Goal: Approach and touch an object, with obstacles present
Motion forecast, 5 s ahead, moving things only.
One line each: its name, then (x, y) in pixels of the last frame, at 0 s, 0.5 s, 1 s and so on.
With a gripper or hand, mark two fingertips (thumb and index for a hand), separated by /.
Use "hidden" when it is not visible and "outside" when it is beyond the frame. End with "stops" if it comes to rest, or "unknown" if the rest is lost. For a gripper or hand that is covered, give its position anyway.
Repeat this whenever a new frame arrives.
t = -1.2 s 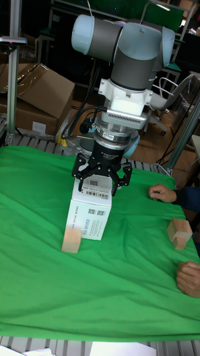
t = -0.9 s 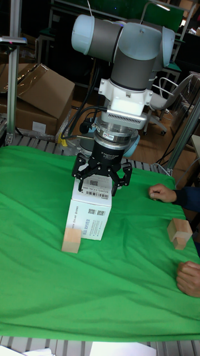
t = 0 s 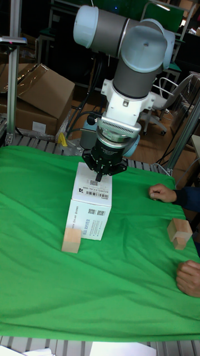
black two-finger gripper: (97, 180)/(99, 181) (95, 182)/(97, 182) (96, 189)/(98, 190) (101, 203)/(104, 203) (109, 211)/(112, 211) (108, 206)/(111, 206) (108, 205)/(110, 206) (104, 208)/(107, 209) (100, 215)/(102, 215) (95, 221)/(97, 222) (92, 226)/(94, 227)

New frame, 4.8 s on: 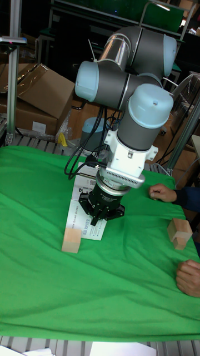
light wooden cube: (72, 240) (72, 240) (72, 240) (72, 240) (72, 240) (69, 240) (65, 240) (63, 239) stops
black two-finger gripper: (92, 225)/(94, 226) (92, 227)/(95, 228) (94, 231)/(97, 232) (95, 235)/(98, 236) (90, 243)/(92, 243) (81, 247)/(84, 248) (74, 248)/(76, 249) (74, 248)/(76, 249) (84, 240)/(87, 241) (92, 228)/(95, 229) (100, 218)/(103, 219)
hand on the right: (183, 265)/(186, 269) (183, 265)/(186, 269) (183, 265)/(186, 269) (183, 265)/(186, 269) (183, 265)/(186, 269) (183, 265)/(186, 269) (182, 265)/(185, 269) (182, 265)/(185, 269) (182, 264)/(185, 269) (183, 264)/(182, 267) (184, 263)/(175, 262)

